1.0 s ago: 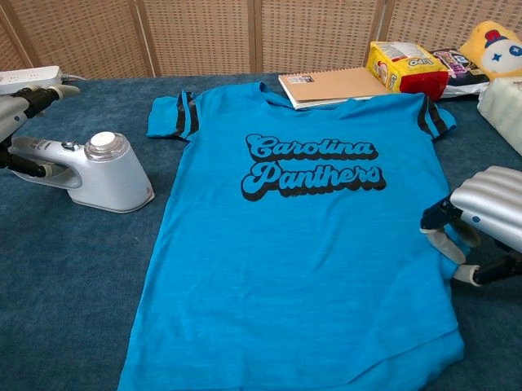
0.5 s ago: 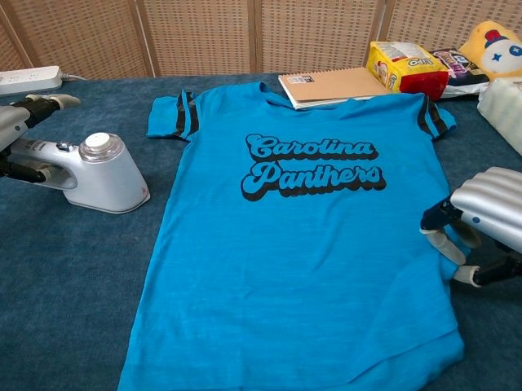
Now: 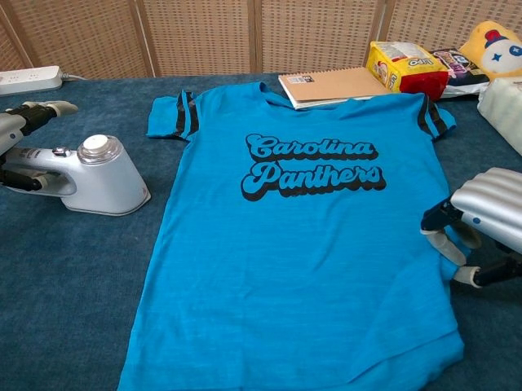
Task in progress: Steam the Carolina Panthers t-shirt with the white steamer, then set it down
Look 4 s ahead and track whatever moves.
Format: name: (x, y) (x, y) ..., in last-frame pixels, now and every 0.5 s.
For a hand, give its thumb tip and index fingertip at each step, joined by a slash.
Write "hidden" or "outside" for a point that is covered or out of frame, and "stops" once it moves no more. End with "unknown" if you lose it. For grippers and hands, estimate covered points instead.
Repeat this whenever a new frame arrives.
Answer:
left robot hand: (60, 177)/(78, 108) (65, 179)/(81, 114) (55, 182)/(73, 120) (29, 175)/(47, 105) outside outside outside outside outside
right robot hand: (451, 274)/(464, 263) (452, 274)/(465, 264) (450, 274)/(463, 264) (452, 274)/(466, 264) (467, 274)/(480, 265) (493, 274)/(495, 257) (511, 250)/(477, 203) (520, 236)/(466, 170) outside

